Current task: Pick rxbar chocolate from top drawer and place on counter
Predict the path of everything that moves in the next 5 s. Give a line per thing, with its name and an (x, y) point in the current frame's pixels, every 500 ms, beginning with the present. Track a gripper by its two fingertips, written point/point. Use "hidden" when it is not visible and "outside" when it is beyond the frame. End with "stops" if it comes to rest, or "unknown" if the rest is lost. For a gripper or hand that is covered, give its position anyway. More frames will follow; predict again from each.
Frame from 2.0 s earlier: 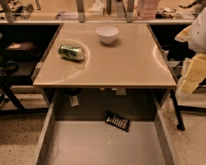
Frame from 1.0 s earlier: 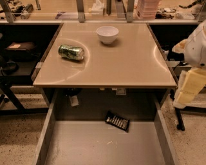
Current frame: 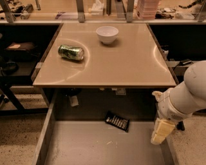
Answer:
black RXBAR chocolate bar: (117, 121) (117, 121) (117, 121) (117, 121) (117, 121) (117, 121) (117, 121) (117, 121) (116, 124) (115, 126) (114, 129)
robot gripper with yellow fingers: (155, 143)/(153, 93) (152, 143)/(151, 94) (143, 143)/(145, 97) (132, 142)/(138, 100) (121, 141)/(130, 102) (117, 143)/(127, 105) (114, 145)/(124, 108) (112, 142)/(120, 113) (112, 140)/(117, 117) (112, 137)/(115, 119) (111, 136)/(115, 121)

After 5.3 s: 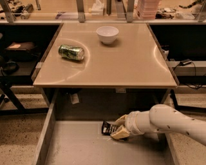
black RXBAR chocolate bar: (114, 131) (116, 126) (122, 116) (131, 102) (134, 94) (133, 79) (130, 60) (126, 48) (123, 51) (121, 54) (121, 55)
robot gripper with yellow fingers: (111, 135)/(115, 122) (113, 131)/(116, 118) (118, 123)/(121, 109) (126, 109)/(129, 94) (129, 101)/(132, 86) (129, 85)/(133, 69) (126, 66)/(130, 51) (122, 53)/(126, 39) (118, 56)/(122, 43) (116, 58)/(120, 47) (117, 59)/(120, 48)

